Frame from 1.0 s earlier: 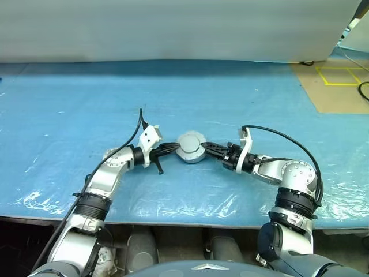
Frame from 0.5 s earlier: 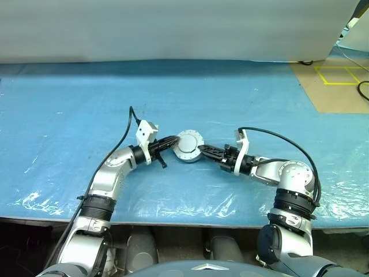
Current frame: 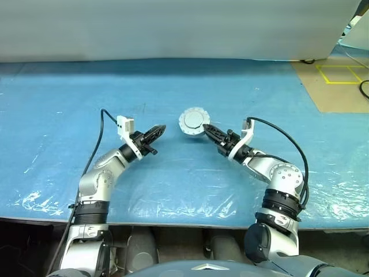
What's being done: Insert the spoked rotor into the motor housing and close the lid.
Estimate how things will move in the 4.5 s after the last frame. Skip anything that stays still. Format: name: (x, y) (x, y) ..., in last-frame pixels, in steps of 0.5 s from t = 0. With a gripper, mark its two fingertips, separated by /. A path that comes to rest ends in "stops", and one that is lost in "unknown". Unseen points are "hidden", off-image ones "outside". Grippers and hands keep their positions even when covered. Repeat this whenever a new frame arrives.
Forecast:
round silver motor housing: (194, 122) (184, 120) (174, 121) (174, 118) (163, 112) (145, 103) (120, 115) (109, 120) stops
left gripper: (166, 125)/(163, 130) (173, 118)/(170, 124) (179, 113)/(176, 120) (177, 112)/(174, 119) (165, 105)/(163, 112) (145, 96)/(144, 103) (120, 107)/(120, 114) (105, 109)/(102, 117) (95, 102)/(83, 113) (105, 91)/(86, 99)
right gripper: (203, 125)/(204, 130) (194, 124)/(196, 130) (186, 125)/(189, 132) (186, 121)/(189, 128) (193, 107)/(194, 116) (206, 87)/(204, 98) (200, 84)/(199, 95) (195, 91)/(192, 100) (191, 110)/(184, 115) (193, 121)/(182, 127)

